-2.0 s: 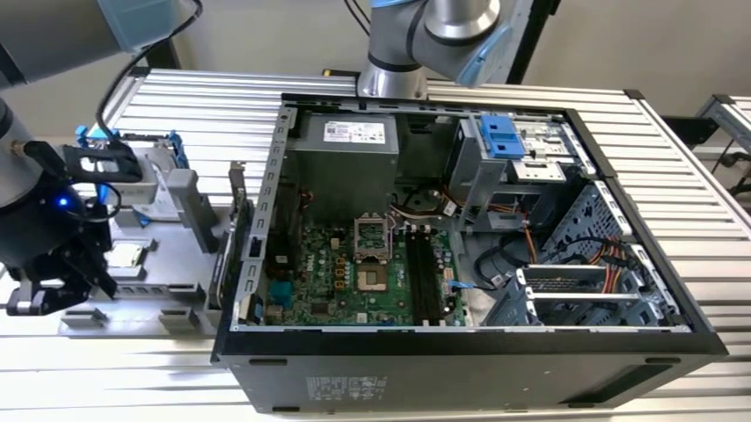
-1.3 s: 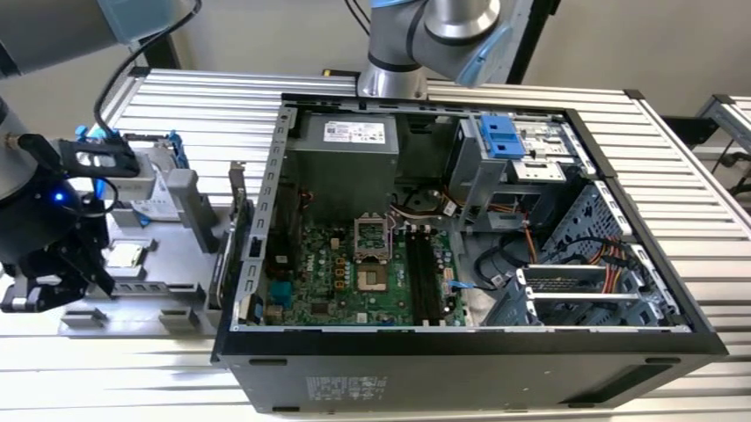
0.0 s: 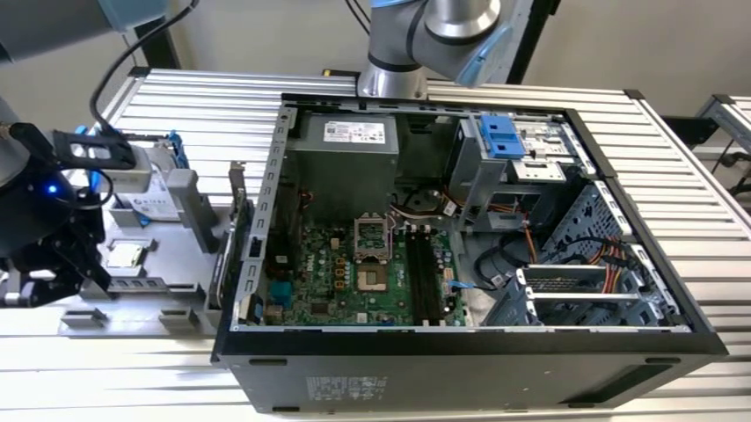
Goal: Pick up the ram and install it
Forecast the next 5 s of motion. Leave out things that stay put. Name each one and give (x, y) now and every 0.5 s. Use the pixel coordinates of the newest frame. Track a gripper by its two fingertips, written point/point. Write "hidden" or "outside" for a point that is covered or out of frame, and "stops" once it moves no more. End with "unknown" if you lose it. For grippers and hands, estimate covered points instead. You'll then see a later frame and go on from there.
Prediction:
RAM stick: (102, 285) (101, 283) (100, 281) (100, 279) (98, 277) (97, 275) (95, 274) (94, 271) (92, 270) stops
gripper: (98, 285)/(98, 285) (97, 283)/(97, 283) (95, 282)/(95, 282) (93, 280)/(93, 280) (92, 278)/(92, 278) (90, 276)/(90, 276) (88, 274)/(88, 274) (87, 272)/(87, 272) (85, 270)/(85, 270) (83, 268)/(83, 268) (80, 265)/(80, 265)

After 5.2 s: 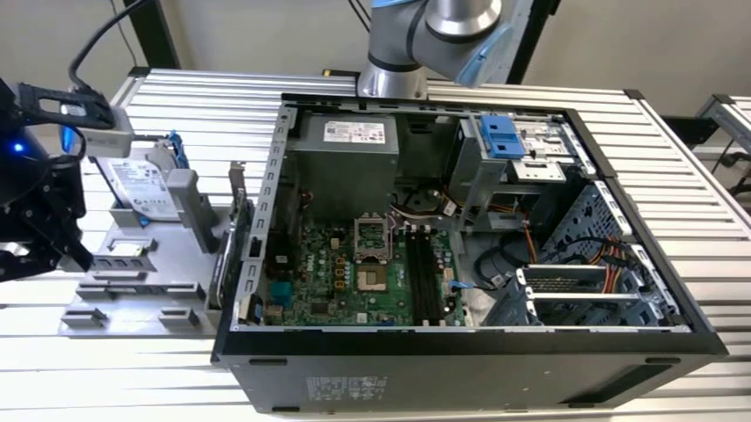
RAM stick: (88, 264) (86, 261) (85, 259) (83, 257) (82, 256) (80, 255) (79, 253) (77, 251) (75, 249) stops
gripper: (79, 264)/(79, 264) (77, 261)/(77, 261) (75, 259)/(75, 259) (74, 258)/(74, 258) (72, 256)/(72, 256) (71, 255)/(71, 255) (70, 253)/(70, 253) (68, 252)/(68, 252) (67, 250)/(67, 250) stops

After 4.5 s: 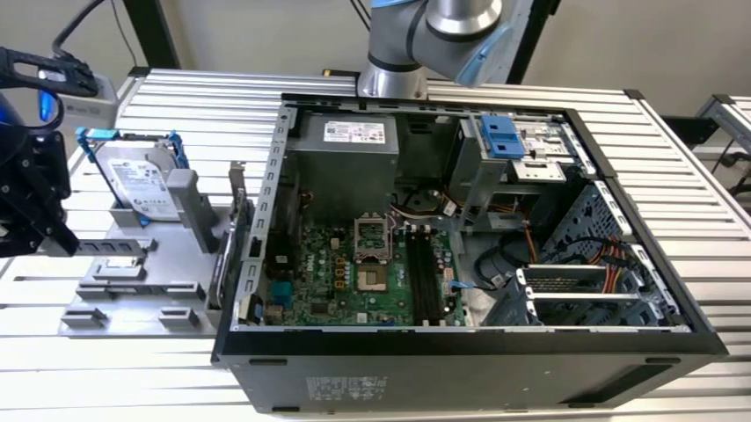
RAM stick: (73, 247) (71, 246) (69, 243) (66, 241) (64, 239) (63, 237) (61, 235) (59, 233) (56, 230) (54, 226) (52, 223)
gripper: (65, 248)/(65, 248) (63, 246)/(63, 246) (61, 243)/(61, 243) (59, 241)/(59, 241) (57, 239)/(57, 239) (55, 237)/(55, 237) (53, 235)/(53, 235) (51, 232)/(51, 232) (49, 229)/(49, 229) (46, 227)/(46, 227) (44, 223)/(44, 223)

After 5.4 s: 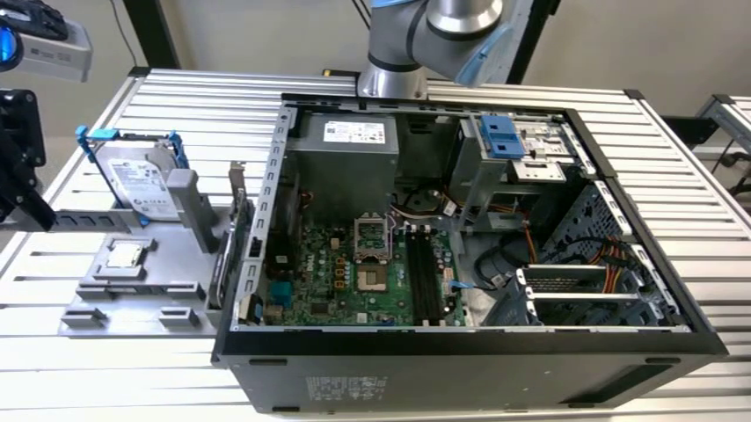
RAM stick: (50, 220) (48, 219) (46, 217) (44, 215) (43, 213) (43, 212) (50, 212) (58, 212) (66, 212) (74, 212) (81, 212)
gripper: (42, 221)/(42, 221) (40, 219)/(40, 219) (38, 217)/(38, 217) (35, 214)/(35, 214) (34, 212)/(34, 212) (35, 212)/(35, 212) (43, 212)/(43, 212) (52, 212)/(52, 212) (62, 212)/(62, 212) (69, 212)/(69, 212) (77, 212)/(77, 212)

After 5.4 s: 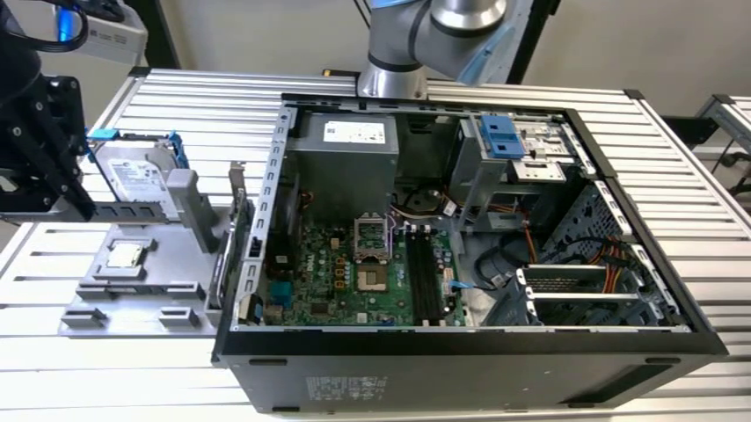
RAM stick: (87, 212) (94, 212) (101, 212) (108, 212) (115, 212) (121, 212) (128, 212) (135, 212) (140, 213) (146, 213) (151, 213)
gripper: (83, 212)/(83, 212) (91, 212)/(91, 212) (99, 212)/(99, 212) (106, 212)/(106, 212) (112, 212)/(112, 212) (120, 212)/(120, 212) (127, 213)/(127, 213) (134, 213)/(134, 213) (140, 213)/(140, 213) (146, 213)/(146, 213) (151, 213)/(151, 213)

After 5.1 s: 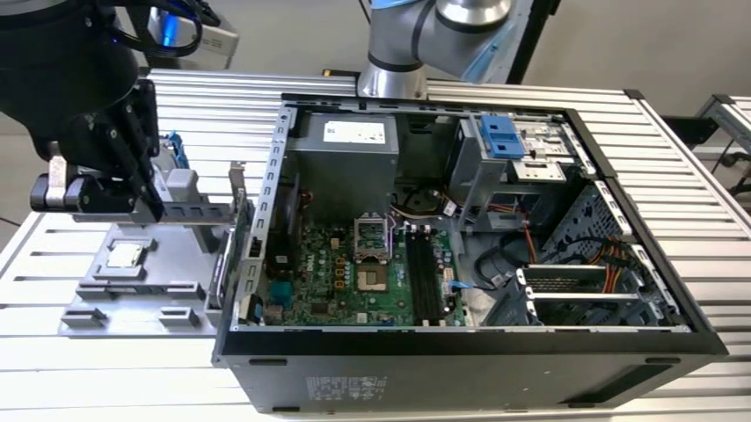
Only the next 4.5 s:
RAM stick: (153, 213) (158, 213) (164, 213) (170, 213) (176, 213) (181, 213) (187, 213) (191, 213) stops
gripper: (152, 213)/(152, 213) (158, 213)/(158, 213) (163, 213)/(163, 213) (169, 213)/(169, 213) (175, 213)/(175, 213) (181, 213)/(181, 213) (187, 213)/(187, 213) (192, 213)/(192, 213) (197, 213)/(197, 213) (203, 213)/(203, 213)

